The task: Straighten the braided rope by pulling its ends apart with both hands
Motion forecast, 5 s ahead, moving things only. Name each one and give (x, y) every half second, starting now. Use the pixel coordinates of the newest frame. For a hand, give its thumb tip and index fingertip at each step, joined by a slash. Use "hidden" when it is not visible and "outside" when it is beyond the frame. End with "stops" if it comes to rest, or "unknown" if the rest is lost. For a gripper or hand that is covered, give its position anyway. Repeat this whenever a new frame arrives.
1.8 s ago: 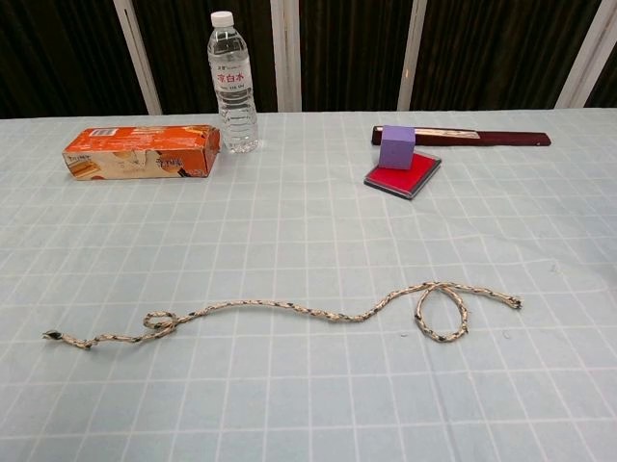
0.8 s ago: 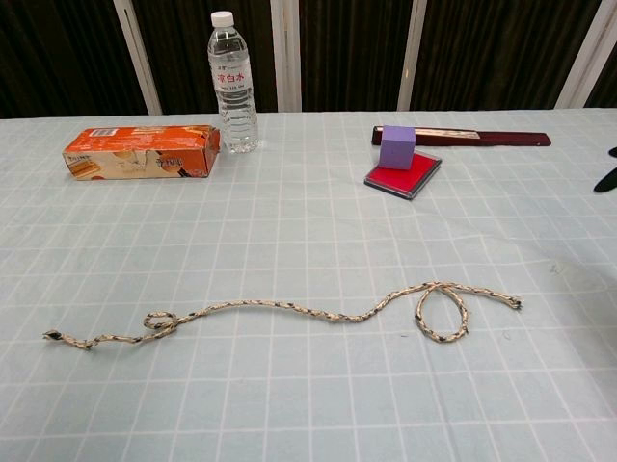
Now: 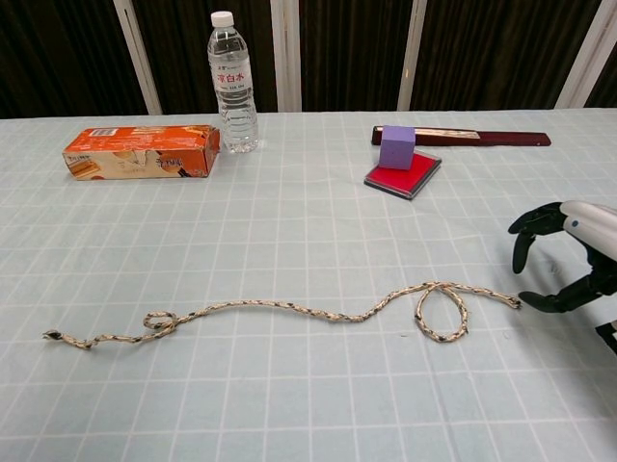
left robot hand: outside outside outside outside outside outside outside (0, 294)/(9, 254) (70, 341)/(83, 303) (106, 347)/(112, 325) (112, 343)/(117, 333)
right robot hand: (520, 295)/(517, 272) (493, 298)/(493, 277) (481, 294)/(482, 280) (480, 293)/(483, 284) (481, 295)/(484, 289) (487, 283)/(491, 278) (504, 277)/(508, 273) (511, 279)/(516, 274) stops

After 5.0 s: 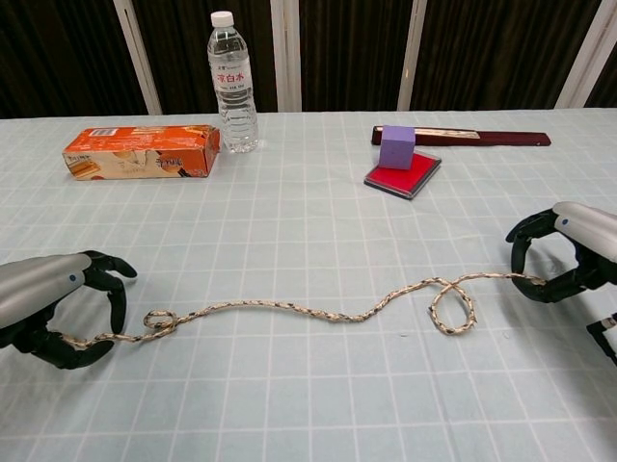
braided rope: (304, 309) (304, 309) (304, 309) (305, 309) (304, 304) (296, 287) (294, 279) (298, 278) (297, 279) (292, 279) (289, 295)
left robot hand: (112, 343)/(117, 333) (112, 346)/(117, 335) (112, 344)/(117, 338) (110, 339)/(115, 334) (87, 312)/(93, 308) (38, 262)/(43, 258) (8, 240)/(12, 236) (0, 243)/(0, 239) (0, 257)/(0, 252) (0, 269)/(0, 265) outside
right robot hand: (513, 278)/(517, 273) (513, 279)/(517, 274) (512, 281)/(516, 276) (512, 283)/(516, 278) (519, 278)/(523, 273) (537, 267)/(542, 263) (567, 262)/(572, 257) (598, 261)/(603, 256) (610, 269)/(614, 264) (613, 277)/(615, 271) (607, 286)/(600, 258)

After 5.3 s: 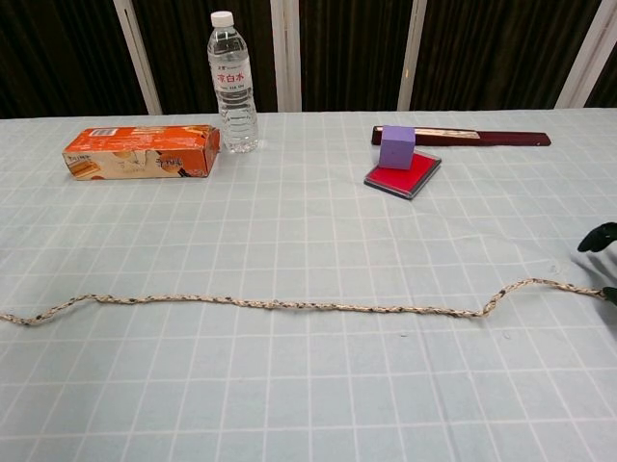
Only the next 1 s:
right robot hand: (603, 291)/(591, 250) (608, 281)/(581, 209) outside

